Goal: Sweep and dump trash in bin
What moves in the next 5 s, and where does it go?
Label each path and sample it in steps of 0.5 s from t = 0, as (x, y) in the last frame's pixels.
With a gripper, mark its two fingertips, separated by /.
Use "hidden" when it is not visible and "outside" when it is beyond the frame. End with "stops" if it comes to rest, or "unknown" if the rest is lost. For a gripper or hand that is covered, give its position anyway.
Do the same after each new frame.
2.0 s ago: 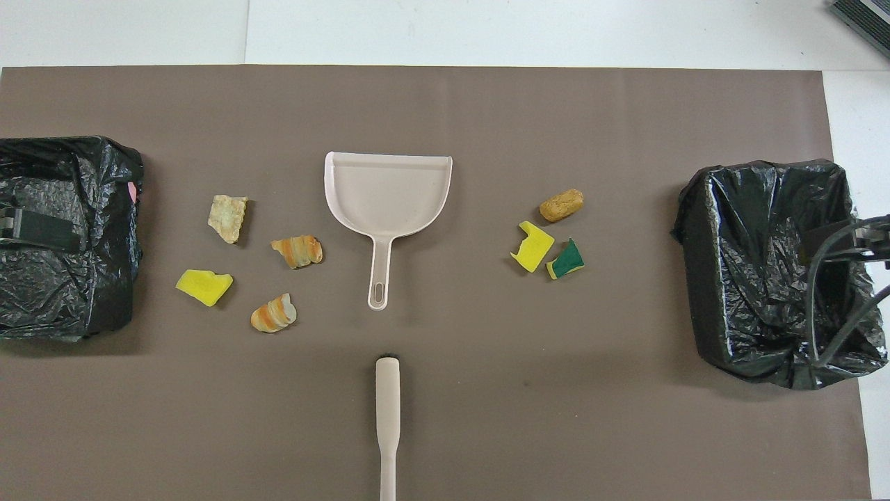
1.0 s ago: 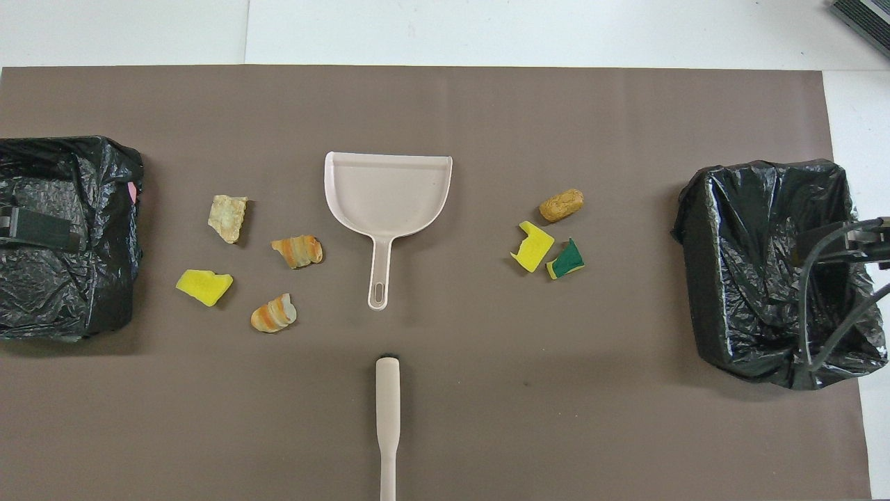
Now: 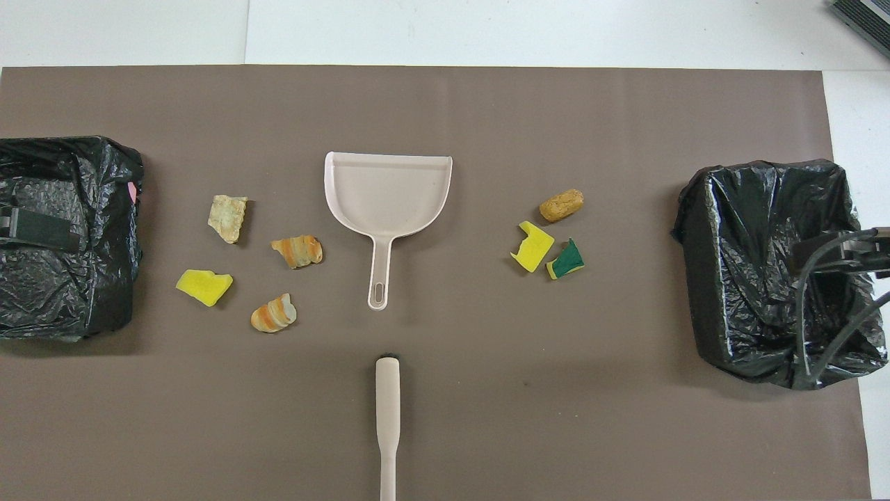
beige hand brush: (388, 434) (388, 434) (388, 434) (388, 434) (388, 434) (388, 434) (388, 434) (388, 434) (392, 435) (358, 422) (276, 393)
robot's left gripper: (69, 243)/outside (98, 254)/(17, 254) (238, 321)/(167, 310) (327, 449)/(261, 429) (391, 465)/(331, 452) (416, 494)/(360, 489) outside/(369, 497) outside/(366, 497) (400, 500)/(384, 499) (386, 489)/(369, 487) (269, 472)/(249, 469)
robot's right gripper: (877, 269)/(796, 266) (877, 272)/(796, 269) (877, 271)/(796, 268) (876, 271)/(795, 269) (871, 270)/(791, 268) (842, 271)/(766, 270) (830, 265)/(755, 266) (822, 267)/(748, 268) (820, 269)/(746, 271) (809, 267)/(736, 269) (684, 260)/(618, 256)

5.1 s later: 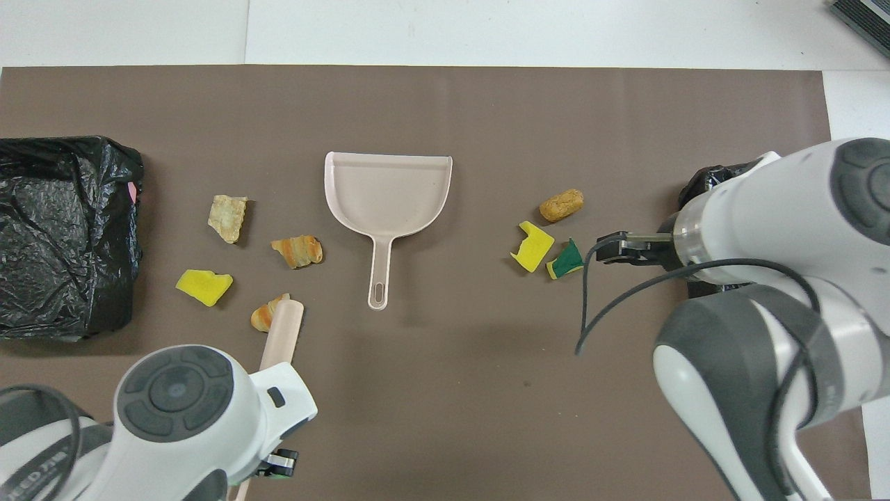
beige dustpan: (387, 203) (387, 203) (387, 203) (387, 203) (387, 203) (387, 202) (397, 190) (429, 182) (466, 207) (486, 240) (467, 268)
beige hand brush: (267, 390) (175, 317) (130, 305) (128, 309) (128, 310) (129, 313) (141, 318) (175, 324) (216, 330) (220, 314) (171, 264)
yellow sponge wedge: (204, 287) (204, 287) (204, 287) (204, 287) (204, 287) (204, 287) (204, 287) (219, 285) (253, 280) (265, 274) (261, 271)
robot's left gripper: (255, 465)/(235, 462) (168, 379)/(149, 378) (131, 367)/(112, 368) (127, 372)/(108, 373) (128, 372)/(109, 373) (128, 372)/(109, 373) (142, 376)/(123, 378) (173, 377)/(156, 381) (241, 385)/(224, 388) (237, 365)/(219, 369) (178, 317)/(160, 318)
robot's right gripper: (668, 259)/(603, 254) (526, 262)/(469, 252) (441, 269)/(387, 260) (411, 271)/(362, 268) (402, 268)/(366, 267) (393, 264)/(374, 263) (402, 253)/(384, 254) (468, 235)/(450, 241) (538, 236)/(525, 251) (563, 231)/(563, 251) (539, 245)/(540, 264)

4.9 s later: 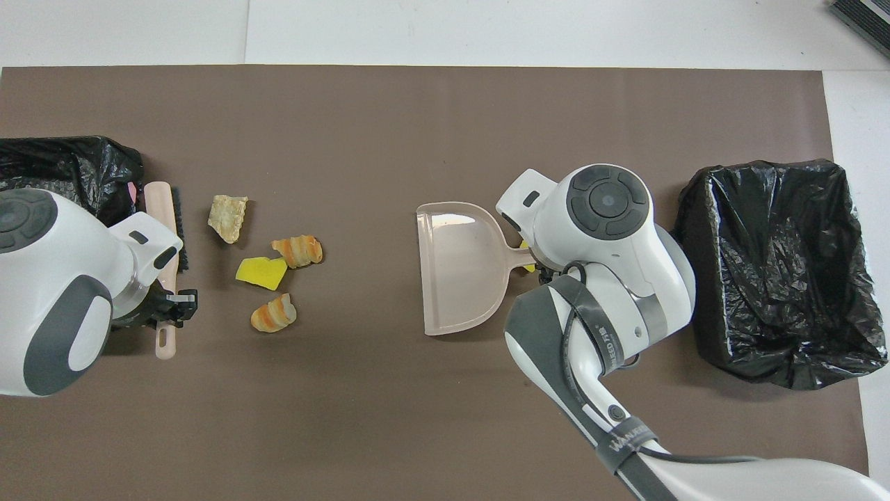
beige dustpan: (470, 267) (455, 270) (450, 271) (444, 271) (424, 270) stops
beige hand brush: (165, 263) (197, 267) (263, 293) (330, 311) (362, 311) (306, 321) (245, 337) (275, 341) (343, 319) (347, 327) (326, 350)
pale bread piece: (228, 217) (232, 217) (294, 239) (362, 259) (399, 266) (393, 265) (392, 269) stops
striped croissant piece: (298, 250) (298, 250) (328, 250) (390, 263) (439, 276) (439, 276) (438, 278) stops
striped croissant piece: (274, 315) (274, 315) (274, 315) hidden hidden hidden (282, 317) (284, 317) hidden hidden (352, 294)
yellow sponge wedge: (261, 271) (261, 271) (307, 283) (371, 302) (403, 310) (398, 311) (399, 315) stops
robot's left gripper: (179, 320)/(160, 322) (198, 320)/(182, 319) (265, 346)/(249, 345) (336, 368)/(321, 366) (364, 366)/(348, 363) (317, 372)/(300, 375) (276, 387)/(260, 396) (315, 391)/(300, 399) (376, 368)/(361, 374) (391, 370)/(375, 376) (350, 396)/(335, 402)
robot's right gripper: (540, 244)/(541, 263) (527, 249)/(529, 267) (523, 250)/(525, 268) (521, 250)/(523, 268) (495, 252)/(496, 270) stops

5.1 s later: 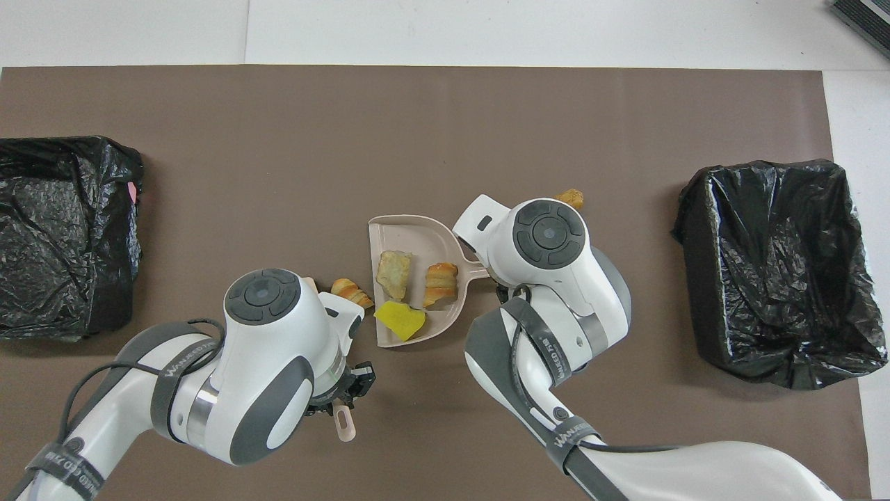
beige dustpan: (424, 277) (424, 277) (424, 277) (426, 277) (451, 258) (534, 227) (669, 206) (791, 222) (867, 258) (874, 271) (869, 259)
beige hand brush: (323, 354) (351, 351) (375, 339) (373, 332) (340, 310) (339, 321) (387, 365) (398, 388) stops
pale bread piece: (395, 273) (395, 273) (413, 262) (423, 256) (449, 234) (531, 203) (662, 181) (780, 193) (828, 235) (746, 274) (747, 276)
striped croissant piece: (441, 284) (441, 284) (444, 283) (447, 283) (472, 266) (552, 240) (683, 221) (803, 234) (859, 266) (795, 278) (787, 285)
striped croissant piece: (352, 294) (369, 292) (393, 280) (400, 275) (423, 254) (500, 223) (626, 203) (741, 217) (805, 248) (780, 242) (779, 244)
yellow sponge wedge: (400, 320) (408, 319) (419, 312) (423, 310) (445, 294) (523, 266) (652, 247) (771, 263) (831, 297) (778, 310) (777, 310)
robot's left gripper: (349, 402)/(333, 408) (374, 401)/(359, 406) (398, 386)/(383, 389) (384, 387)/(368, 387) (355, 366)/(339, 367) (341, 380)/(323, 381) (402, 425)/(386, 426) (411, 442)/(395, 444) (410, 442)/(394, 443) (418, 435)/(381, 437) (377, 358)/(322, 367)
robot's right gripper: (496, 257)/(499, 275) (496, 257)/(498, 275) (496, 257)/(498, 275) (497, 256)/(499, 274) (526, 239)/(527, 258) (621, 207)/(621, 227) (768, 189)/(769, 210) outside outside outside outside

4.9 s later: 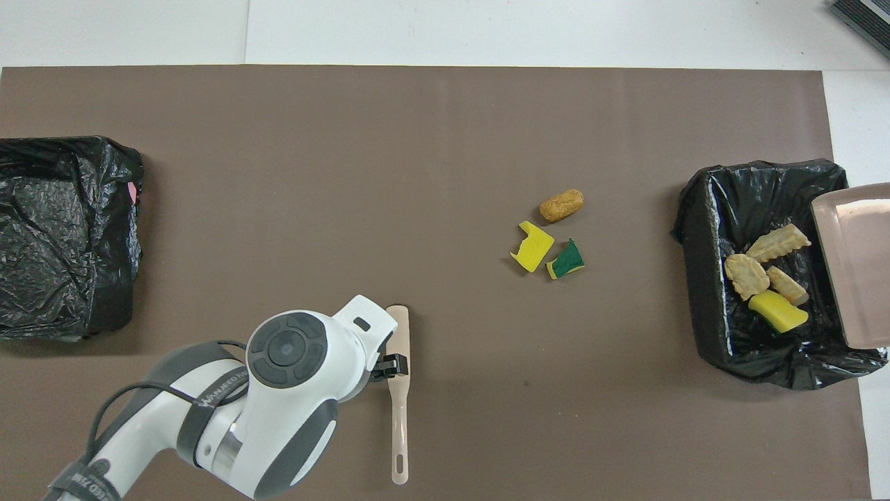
beige dustpan: (877, 263) (828, 240) (717, 193) (603, 160) (506, 167) (432, 177) (408, 180) stops
robot's left gripper: (393, 372)/(339, 380) (279, 320)/(220, 326) (169, 314)/(101, 311) (110, 311)/(29, 305) (106, 312)/(27, 305) (107, 314)/(28, 306) (107, 316)/(28, 309) (107, 311)/(28, 304) (132, 244)/(56, 238) (301, 175)/(237, 175) (398, 200)/(344, 198)
robot's right gripper: outside outside (815, 232)/(800, 251) (655, 229)/(634, 235) (515, 238)/(495, 238) (431, 240)/(413, 238) (417, 234)/(385, 231) (422, 261)/(365, 258) (429, 351)/(371, 347) (427, 403)/(373, 401) (421, 416)/(378, 415)

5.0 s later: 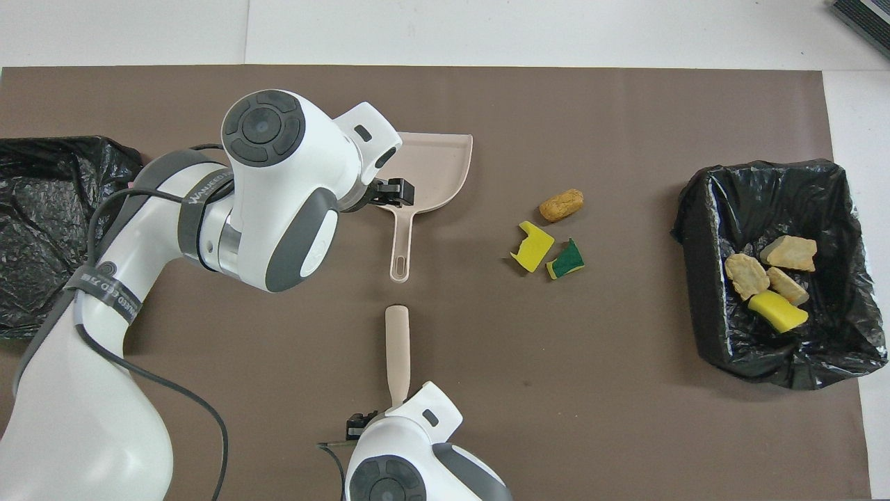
beige dustpan: (407, 180) (407, 180) (407, 180) (408, 178) (411, 175) (408, 164) (377, 190) (363, 257) (386, 266) (397, 275) (398, 276)
beige hand brush: (399, 387) (403, 388) (450, 381) (515, 351) (606, 284) (633, 251) (611, 261) (582, 273) (554, 282) (507, 293) (436, 312)
notched yellow sponge piece: (533, 246) (533, 246) (533, 246) (533, 246) (533, 246) (533, 246) (533, 246) (527, 251) (502, 255) (457, 264) (388, 283)
green sponge piece: (566, 260) (566, 260) (566, 260) (566, 260) (566, 260) (566, 260) (566, 260) (555, 263) (527, 270) (480, 280) (409, 307)
brown nugget: (562, 205) (562, 205) (562, 205) (562, 205) (562, 205) (562, 205) (553, 207) (534, 213) (513, 219) (465, 227) (390, 245)
robot's left gripper: (397, 199)/(343, 197) (423, 244)/(372, 239) (429, 252)/(378, 248) (424, 253)/(383, 249) (415, 254)/(391, 251) (388, 244)/(371, 238) (313, 254)/(298, 239) (270, 296)/(263, 277) (297, 305)/(291, 287) (309, 313)/(303, 295) (313, 315)/(307, 298)
robot's right gripper: (421, 416)/(378, 415) (411, 418)/(394, 417) (432, 427)/(418, 426) (533, 386)/(516, 386) (629, 314)/(613, 317) (653, 272)/(640, 275) (626, 281)/(613, 284) (594, 294)/(581, 296) (561, 304)/(548, 304) (516, 315)/(502, 315) (446, 341)/(432, 343)

